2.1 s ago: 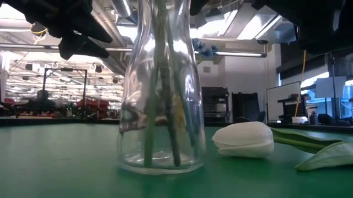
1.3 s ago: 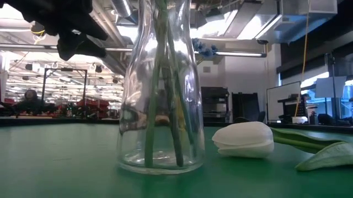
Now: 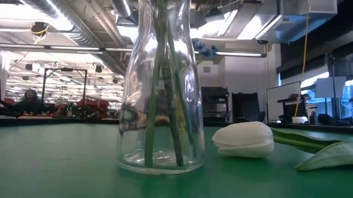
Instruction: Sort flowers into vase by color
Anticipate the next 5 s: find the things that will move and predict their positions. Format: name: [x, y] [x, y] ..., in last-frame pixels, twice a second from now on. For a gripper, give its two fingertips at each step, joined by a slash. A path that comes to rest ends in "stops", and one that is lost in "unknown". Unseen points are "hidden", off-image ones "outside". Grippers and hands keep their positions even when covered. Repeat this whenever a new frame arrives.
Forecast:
red flower bunch with green stem: hidden hidden [27, 125] [53, 95] [83, 69] [97, 54] [101, 49] [106, 46] [106, 44] stops
robot's left gripper: outside outside outside [48, 102]/[47, 102] [96, 67]/[96, 67] [125, 45]/[125, 45] [130, 39]/[130, 38] [138, 32]/[138, 31] [139, 30]/[139, 30] stops
robot's right gripper: outside outside outside outside/[243, 3] [230, 14]/[229, 20] [199, 10]/[200, 16] outside [190, 8]/outside [173, 16]/outside [174, 12]/[175, 7] [175, 13]/[175, 11]

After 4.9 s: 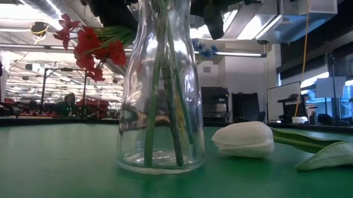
red flower bunch with green stem: [105, 43] [103, 41] [96, 47] [93, 42] [90, 58] [92, 60] [89, 55] [90, 56] [94, 26] [105, 20] hidden
robot's left gripper: [137, 29]/[137, 28] [136, 28]/[136, 27] [128, 40]/[128, 39] [129, 32]/[129, 31] [128, 50]/[128, 49] [128, 53]/[128, 52] [128, 44]/[128, 42] [130, 45]/[130, 44] [130, 31]/[129, 20] outside outside
robot's right gripper: [176, 12]/[176, 11] [176, 25]/[176, 12] [173, 15]/[173, 2] [172, 19]/[173, 7] [176, 25]/[176, 20] [175, 29]/[175, 22] [178, 40]/[176, 30] [178, 37]/[178, 35] [180, 38]/[180, 38] [188, 28]/[188, 28] outside

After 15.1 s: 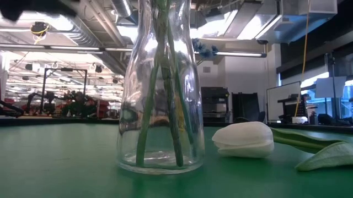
red flower bunch with green stem: hidden hidden hidden hidden [162, 63] [158, 69] [155, 74] stops
robot's left gripper: [76, 14]/[79, 1] [104, 22]/[100, 3] [127, 21]/outside [128, 21]/[121, 1] [127, 21]/[120, 0] [124, 19]/outside [124, 21]/outside [122, 16]/outside [122, 17]/outside [122, 18]/outside [124, 21]/outside
robot's right gripper: outside outside outside outside outside outside outside outside/[335, 106] outside/[329, 145] outside/[316, 165] [332, 163]/[312, 153]

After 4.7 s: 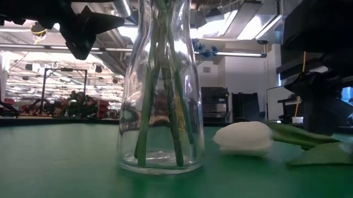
white tulip with green leaves: [281, 142] [281, 137] [280, 85] [279, 34] [253, 21] [222, 19] [211, 18] [200, 17] [192, 14] [186, 11] [185, 12]
robot's left gripper: [123, 19]/outside [124, 21]/outside [125, 6]/outside outside [126, 2]/outside [141, 23]/[141, 11] [154, 44]/[156, 36] [154, 48]/[157, 41] [154, 49]/[156, 42] [154, 50]/[156, 43] [154, 51]/[156, 45]
robot's right gripper: outside/[309, 160] [320, 159]/[311, 154] [272, 102]/[272, 102] outside outside outside outside [202, 4]/[202, 4] [197, 9]/[197, 9] [195, 4]/[194, 4] [187, 21]/[187, 21]

